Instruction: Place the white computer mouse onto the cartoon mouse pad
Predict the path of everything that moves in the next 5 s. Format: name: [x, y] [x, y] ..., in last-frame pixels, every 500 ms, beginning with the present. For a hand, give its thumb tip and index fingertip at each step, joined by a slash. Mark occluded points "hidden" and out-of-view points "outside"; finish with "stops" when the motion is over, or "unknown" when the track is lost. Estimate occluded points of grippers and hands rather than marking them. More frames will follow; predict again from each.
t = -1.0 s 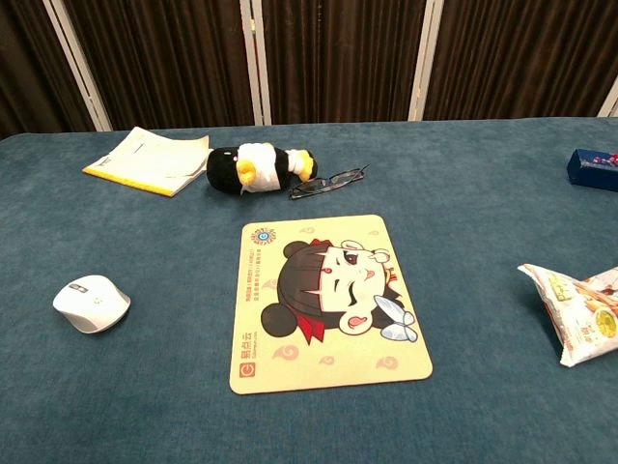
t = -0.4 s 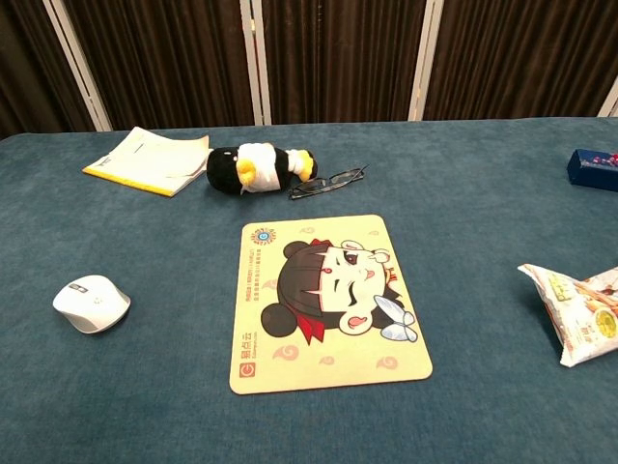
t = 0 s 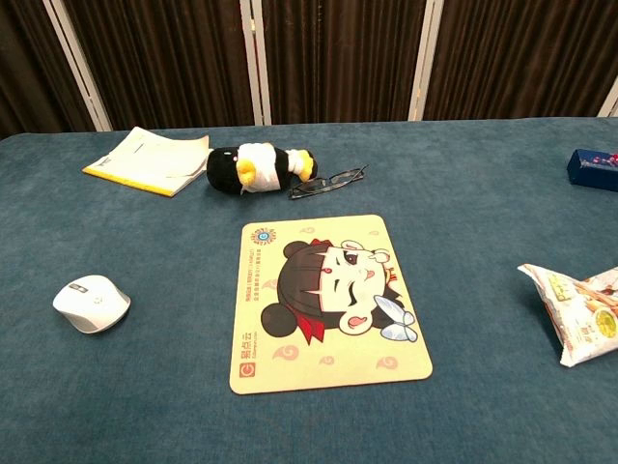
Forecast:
white computer mouse: [92, 304] [92, 304] [92, 304] [92, 304] [92, 304] [92, 304] [95, 297] [122, 274] [210, 242] [288, 261] [315, 285]
five-fingered robot hand: outside outside outside [0, 290]/[43, 223] [31, 311]/[106, 244] [54, 322]/[120, 265] [68, 315]/[118, 275] [96, 289]/[143, 254] [185, 243]/[237, 226] [263, 258]/[312, 247] [290, 284]/[339, 272]

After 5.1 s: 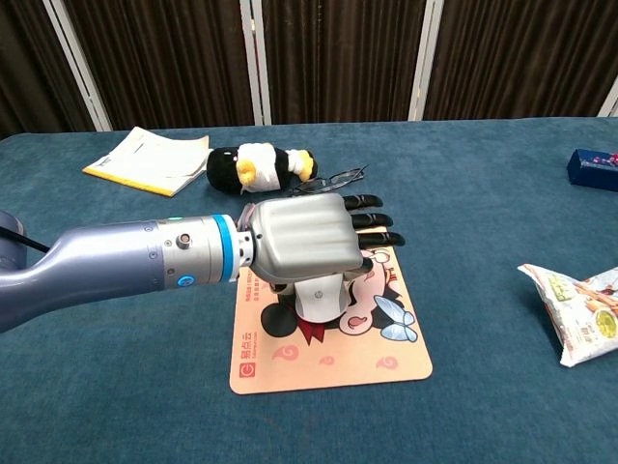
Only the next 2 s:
white computer mouse: [321, 290] [351, 280] stops
five-fingered robot hand: [295, 289]/[345, 277] [313, 276]/[406, 251] [283, 254]/[380, 224] [102, 193]/[215, 103] outside

